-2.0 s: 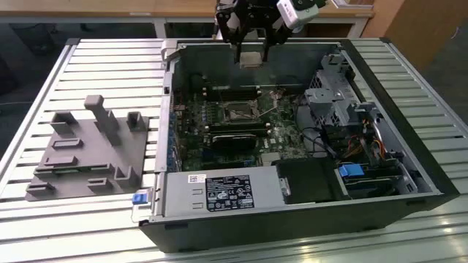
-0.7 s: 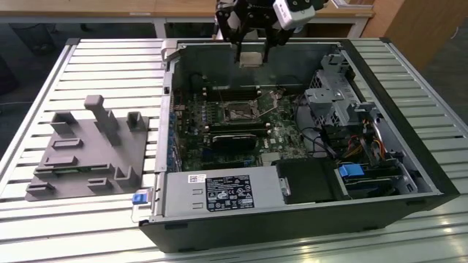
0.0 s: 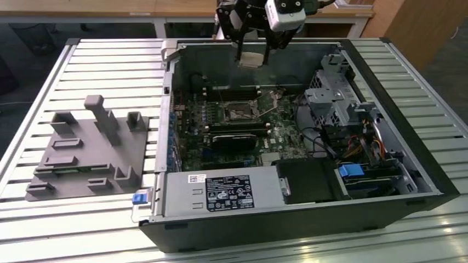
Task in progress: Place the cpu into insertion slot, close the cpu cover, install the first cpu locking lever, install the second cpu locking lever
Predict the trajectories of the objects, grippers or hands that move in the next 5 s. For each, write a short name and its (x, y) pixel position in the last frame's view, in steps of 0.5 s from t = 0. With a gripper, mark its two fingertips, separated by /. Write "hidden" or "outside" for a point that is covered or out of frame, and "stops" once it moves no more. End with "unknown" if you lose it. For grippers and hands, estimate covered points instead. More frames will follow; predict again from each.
gripper: (266, 79)/(243, 76) (266, 79)/(244, 75) (267, 80)/(245, 75) (267, 81)/(245, 75) (267, 82)/(245, 76) (267, 82)/(245, 76) (267, 84)/(246, 76) (267, 85)/(247, 76) stops

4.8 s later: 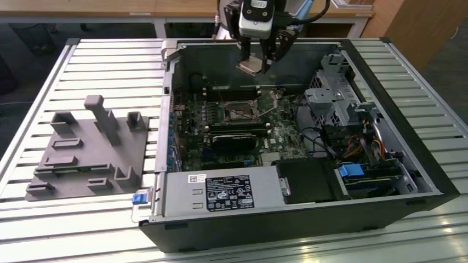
square silver CPU: (252, 66) (252, 67) (252, 68) (252, 69) (252, 70) (252, 71) (252, 72) (252, 73) stops
gripper: (267, 88)/(248, 78) (267, 89)/(249, 78) (267, 90)/(250, 79) (267, 91)/(250, 80) (266, 92)/(250, 81) (266, 93)/(250, 82) (266, 94)/(249, 83) (266, 95)/(249, 84) (266, 96)/(249, 85) stops

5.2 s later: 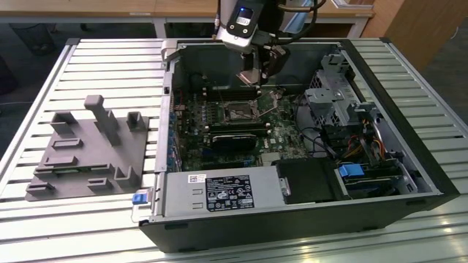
square silver CPU: (252, 77) (251, 78) (251, 80) (251, 81) (251, 82) (251, 84) (250, 85) stops

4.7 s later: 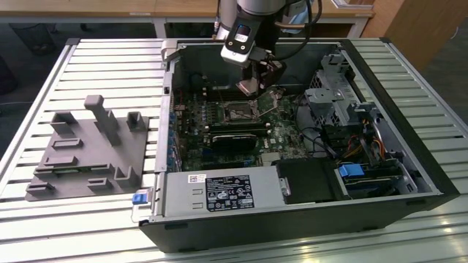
square silver CPU: (250, 87) (250, 88) (250, 89) (250, 89) (250, 91) (250, 92) (250, 94) (249, 96) stops
gripper: (264, 109)/(251, 96) (264, 110)/(251, 97) (264, 110)/(251, 98) (263, 111)/(251, 98) (263, 112)/(251, 99) (263, 114)/(252, 100) (262, 116)/(252, 103) (261, 119)/(253, 105) (261, 122)/(254, 108) stops

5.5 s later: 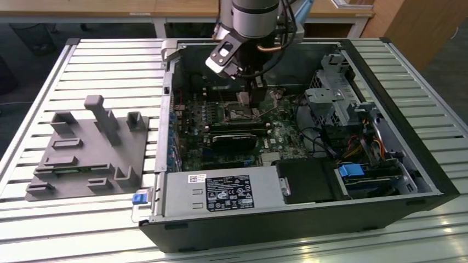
square silver CPU: (248, 98) (247, 99) (246, 100) (244, 101) (243, 103) (243, 104) (242, 106) (242, 107) stops
gripper: (257, 122)/(253, 107) (255, 123)/(251, 109) (254, 123)/(250, 109) (253, 125)/(249, 110) (251, 126)/(248, 112) (251, 127)/(247, 113) (250, 129)/(247, 115) stops

